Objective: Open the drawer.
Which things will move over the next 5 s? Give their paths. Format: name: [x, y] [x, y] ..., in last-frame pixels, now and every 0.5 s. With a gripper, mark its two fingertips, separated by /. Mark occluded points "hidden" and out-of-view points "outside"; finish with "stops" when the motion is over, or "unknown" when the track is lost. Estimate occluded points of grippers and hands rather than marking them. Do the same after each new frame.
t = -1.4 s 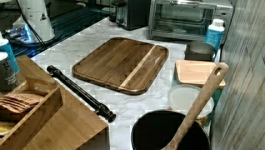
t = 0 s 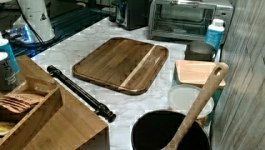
wooden drawer with black handle: [46, 115] [46, 115] [46, 115] [46, 115] [46, 115] [46, 115] [46, 115] [46, 115] [56, 110] [68, 103] [85, 93]
black robot gripper: outside outside [63, 56]/[99, 53] [63, 73]/[96, 69] [65, 85]/[96, 81] [69, 92]/[99, 87] [70, 94]/[100, 90] [71, 95]/[100, 92] [81, 90]/[109, 88] [93, 84]/[120, 83] [110, 76]/[134, 75]

